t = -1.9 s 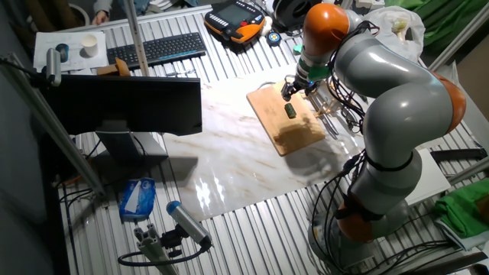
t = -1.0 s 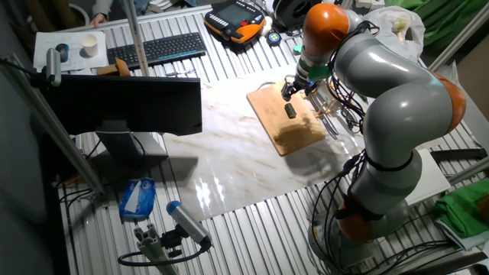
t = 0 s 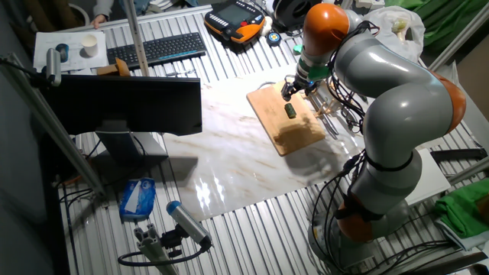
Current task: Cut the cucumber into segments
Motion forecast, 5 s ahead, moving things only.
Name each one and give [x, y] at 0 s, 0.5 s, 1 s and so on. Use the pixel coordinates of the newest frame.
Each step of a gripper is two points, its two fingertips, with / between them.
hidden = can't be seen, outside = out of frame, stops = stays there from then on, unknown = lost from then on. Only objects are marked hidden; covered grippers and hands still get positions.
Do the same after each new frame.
robot gripper: [286, 100]/[290, 99] [285, 100]/[289, 99] [286, 100]/[290, 99] [289, 98]/[293, 97] [289, 98]/[293, 97] [289, 98]/[293, 97] [291, 97]/[295, 96] [294, 96]/[298, 95] [296, 96]/[300, 95] [299, 96]/[302, 95] [301, 96]/[305, 95]

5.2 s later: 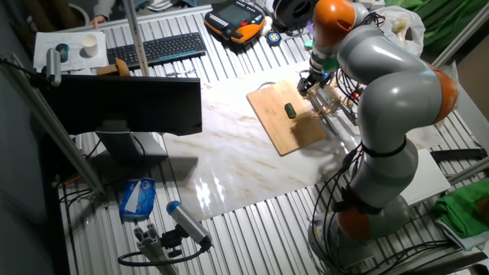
robot gripper: [302, 95]/[306, 95] [304, 95]/[308, 94] [307, 95]/[312, 93] [311, 93]/[317, 91] [316, 91]/[322, 89] [317, 91]/[325, 89] [319, 92]/[327, 89] [320, 92]/[328, 90] [321, 94]/[329, 92] stops

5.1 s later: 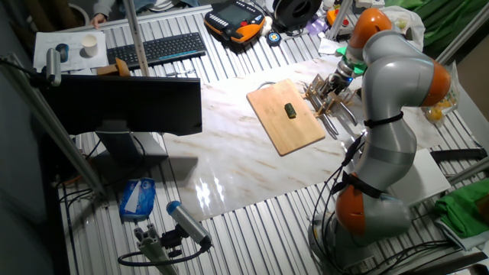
robot gripper: [322, 97]/[329, 94] [323, 96]/[331, 93] [325, 97]/[332, 94] [325, 97]/[332, 94] [326, 97]/[332, 94] [327, 97]/[332, 95] [329, 97]/[332, 95] [329, 97]/[331, 95] [328, 95]/[331, 94] [328, 91]/[331, 90] [331, 90]/[333, 88]

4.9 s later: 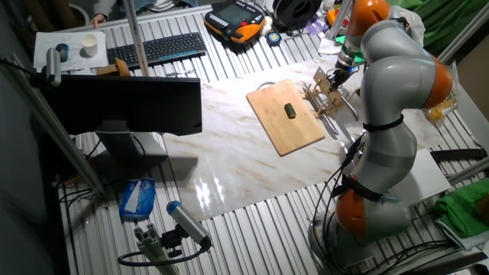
steel cleaver: [333, 90] [333, 89] [333, 86] [326, 86] [317, 89] [307, 93] [300, 96] [298, 97] [296, 98] stops
robot gripper: [331, 90]/[333, 89] [331, 89]/[333, 87] [330, 86]/[333, 84] [324, 86]/[326, 85] [314, 89]/[316, 87] [304, 93]/[306, 92] [298, 96]/[300, 95] [296, 97]/[298, 96] [294, 98]/[296, 96] stops

